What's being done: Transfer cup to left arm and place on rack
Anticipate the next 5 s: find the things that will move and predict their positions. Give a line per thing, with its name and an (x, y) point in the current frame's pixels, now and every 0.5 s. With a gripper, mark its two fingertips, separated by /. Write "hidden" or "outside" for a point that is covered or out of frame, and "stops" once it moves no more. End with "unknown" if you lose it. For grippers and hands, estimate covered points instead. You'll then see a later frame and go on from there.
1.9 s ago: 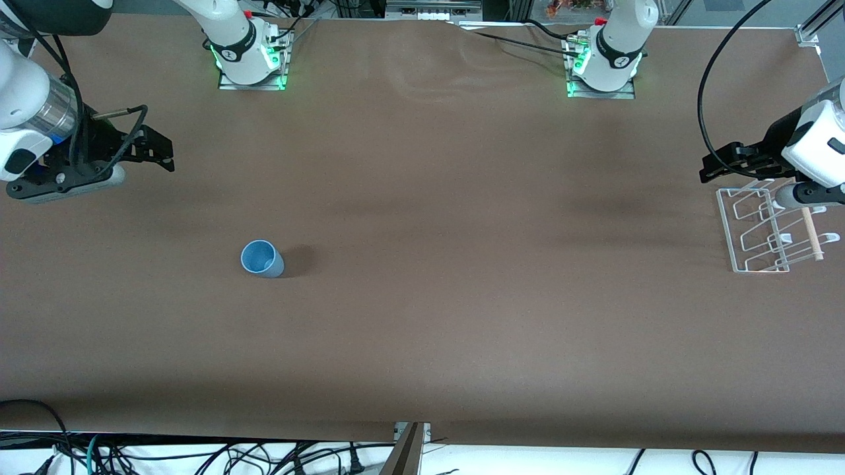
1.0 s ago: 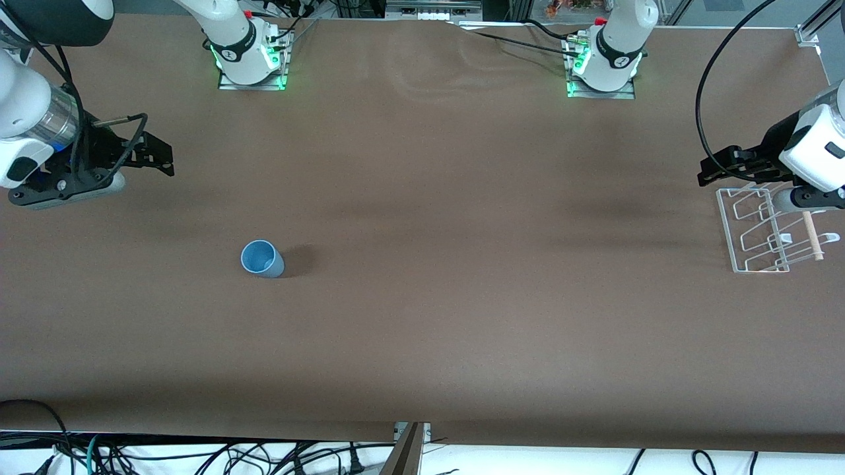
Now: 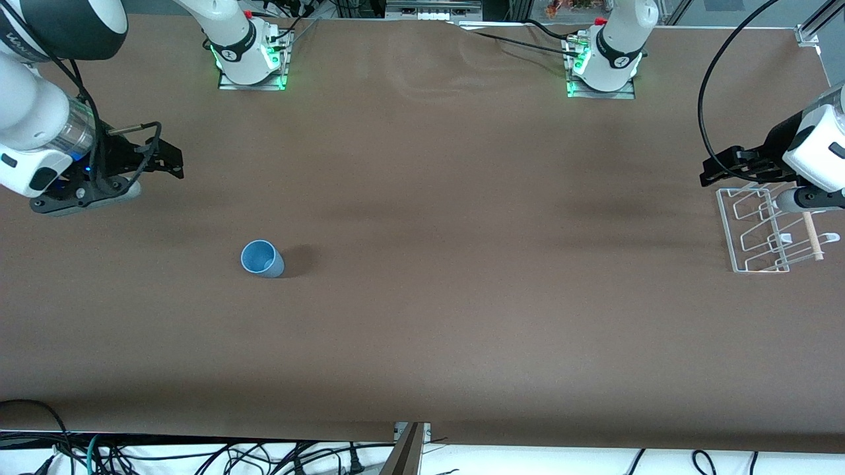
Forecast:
blue cup: (263, 259) (263, 259) (263, 259) (263, 259) (263, 259) (263, 259) (266, 259) (295, 252) (375, 225) (461, 199) (512, 181)
robot's left gripper: (703, 180)/(756, 178) (704, 180)/(756, 178) (703, 182)/(755, 179) (707, 182)/(758, 179) (704, 182)/(755, 178) (704, 181)/(755, 180) (694, 179)/(743, 180) (662, 171)/(704, 188) (625, 171)/(657, 202) (593, 183)/(614, 226) (570, 185)/(576, 231)
robot's right gripper: (129, 186)/(179, 175) (153, 202)/(201, 190) (188, 250)/(230, 238) (215, 263)/(252, 253) (214, 267)/(250, 258) (228, 269)/(252, 263) (243, 267)/(245, 267) (276, 256)/(278, 255) (355, 223)/(357, 223) (451, 193)/(452, 194) (499, 171)/(500, 172)

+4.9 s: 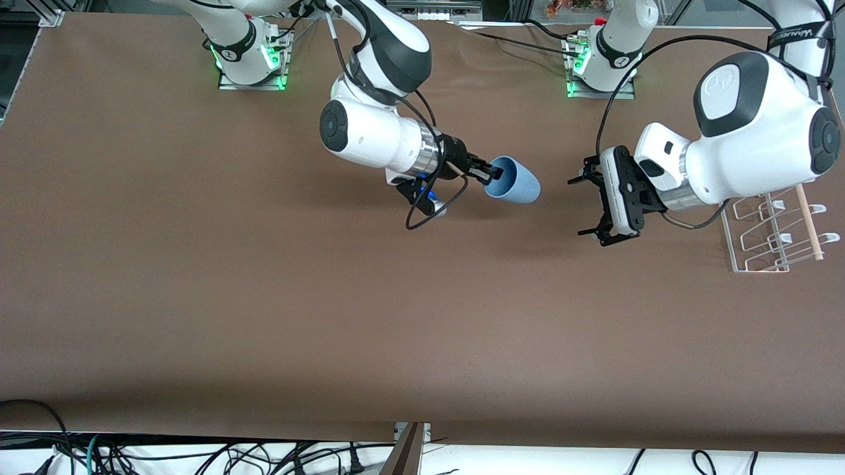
blue cup: (512, 181) (511, 185) (511, 185) (511, 184) (510, 183) (511, 182) (537, 186) (616, 195) (717, 204) (778, 208) (796, 207)
robot's left gripper: (571, 185)/(581, 231) (569, 189)/(564, 231) (537, 180)/(530, 220) (515, 176)/(510, 215) (514, 176)/(510, 215) (512, 183)/(509, 210) (533, 184)/(531, 212) (610, 190)/(609, 219) (736, 197)/(735, 226) (828, 202)/(827, 231) (831, 197)/(829, 225)
robot's right gripper: (497, 172)/(499, 173) (497, 175)/(498, 176) (497, 174)/(499, 175) (497, 175)/(498, 176) (496, 175)/(498, 176) (497, 174)/(499, 175) (491, 174)/(500, 182) (446, 182)/(472, 206) (323, 188)/(358, 201) (173, 172)/(217, 168) (121, 170)/(172, 163)

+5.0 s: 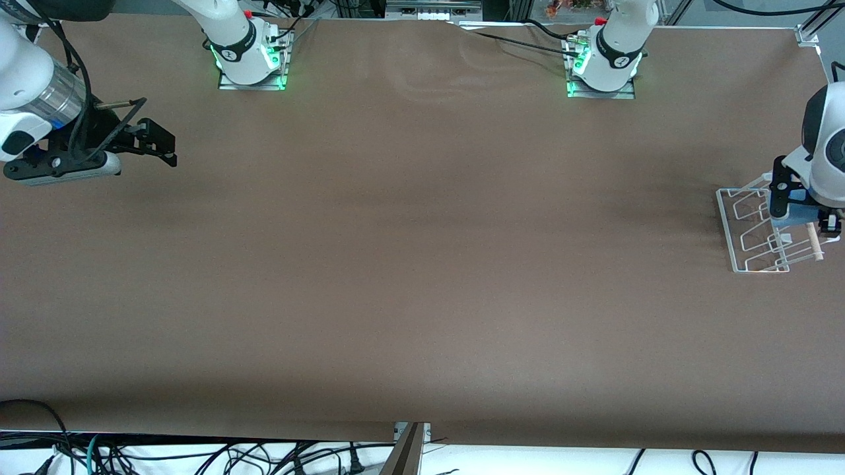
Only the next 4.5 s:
blue cup: (796, 207) (795, 207) (794, 206) (790, 207) (777, 210) (763, 214) stops
robot's left gripper: (831, 197)/(829, 225) outside outside outside/(839, 220) (833, 196)/(827, 222) (832, 190)/(824, 226) (838, 190)/(838, 228) (808, 164)/(834, 205) (730, 150)/(780, 171) (726, 165)/(779, 172)

